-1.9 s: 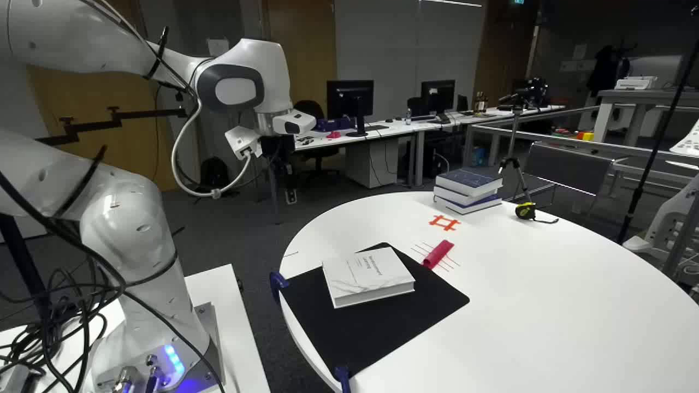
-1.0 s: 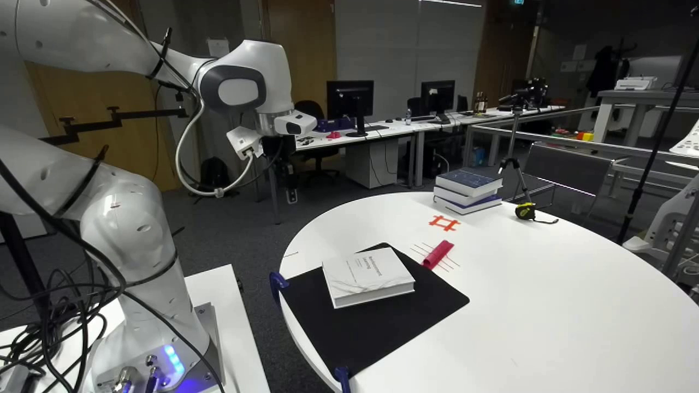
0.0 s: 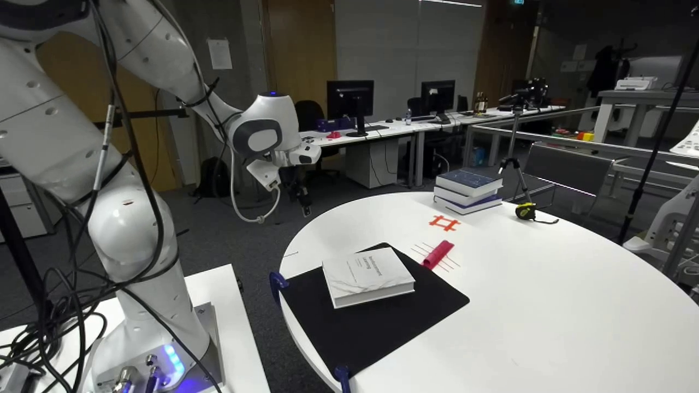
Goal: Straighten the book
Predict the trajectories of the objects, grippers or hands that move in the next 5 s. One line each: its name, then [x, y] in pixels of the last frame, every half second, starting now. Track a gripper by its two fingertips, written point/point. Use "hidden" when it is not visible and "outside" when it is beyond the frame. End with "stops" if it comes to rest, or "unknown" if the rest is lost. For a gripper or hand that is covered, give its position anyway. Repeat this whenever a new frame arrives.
gripper: [308, 214]/[295, 202] [314, 226]/[300, 214] [314, 227]/[301, 214] [314, 227]/[301, 214] [314, 227]/[301, 214] [314, 227]/[301, 215] [312, 231]/[298, 218] [314, 233]/[300, 219] [321, 236]/[307, 223] [330, 240]/[316, 227] [337, 245]/[323, 232]

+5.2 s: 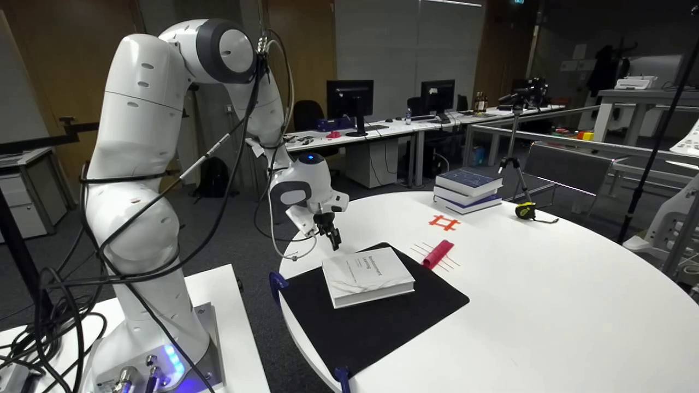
gripper: [337, 248]/[324, 234] [332, 250]/[322, 235] [331, 253]/[322, 237] [338, 258]/[330, 243] [340, 263]/[331, 249] [341, 260]/[330, 247] [342, 252]/[330, 240] [346, 242]/[335, 230] [350, 238]/[338, 227] [356, 236]/[343, 226] [358, 238]/[345, 228]

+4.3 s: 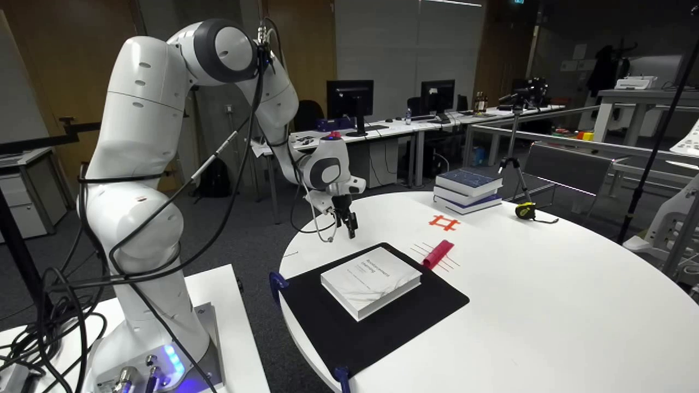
gripper: [353, 237]/[340, 226] [358, 236]/[345, 227] [356, 239]/[343, 229] [358, 238]/[345, 228] [363, 237]/[349, 227] [368, 239]/[354, 230] [372, 243]/[357, 234] [375, 248]/[361, 240] stops

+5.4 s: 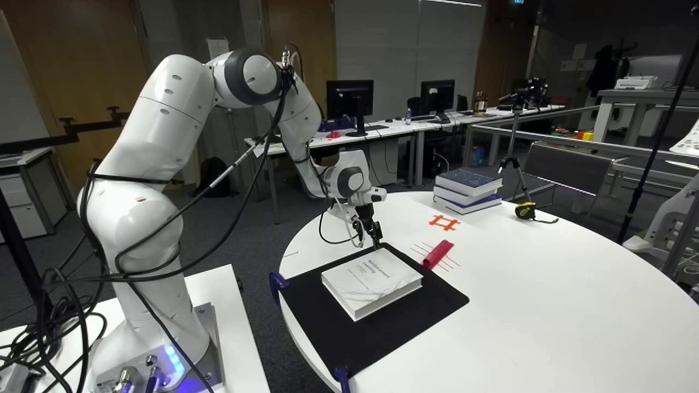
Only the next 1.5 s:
gripper: [378, 247]/[363, 240] [370, 240]/[356, 232] [363, 225]/[350, 218] [360, 212]/[347, 206]

